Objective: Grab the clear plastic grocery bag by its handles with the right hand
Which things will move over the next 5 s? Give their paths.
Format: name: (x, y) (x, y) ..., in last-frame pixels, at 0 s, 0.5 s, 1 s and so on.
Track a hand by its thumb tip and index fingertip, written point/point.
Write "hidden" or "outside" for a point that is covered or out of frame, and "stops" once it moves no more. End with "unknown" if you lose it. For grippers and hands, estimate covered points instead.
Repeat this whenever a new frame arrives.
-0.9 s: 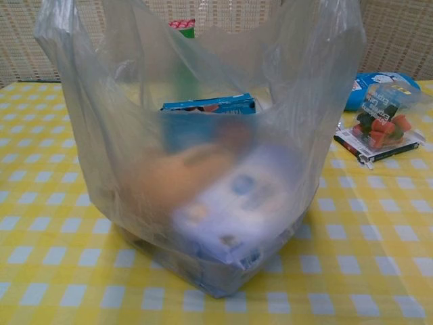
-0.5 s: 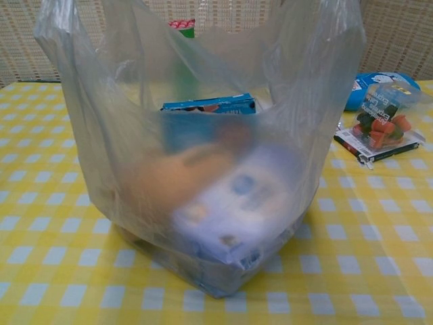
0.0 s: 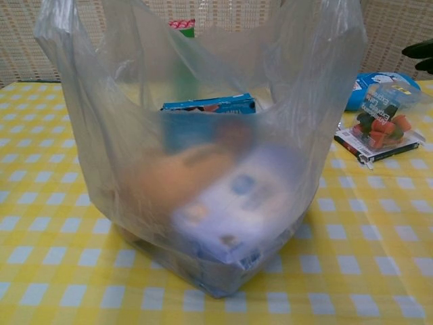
clear plastic bag of groceries: (202, 144) (202, 143) (198, 145) (190, 148) (185, 150) (183, 152) (179, 153) (177, 151) (182, 145) (191, 140) (193, 133)
right robot hand: (432, 157)/(402, 51) (385, 150)/(316, 38) (318, 142)/(237, 26) (251, 139)/(177, 24) (189, 136)/(127, 21) (143, 129)/(92, 16) (102, 127)/(57, 10) (42, 51)/(50, 6) outside outside outside

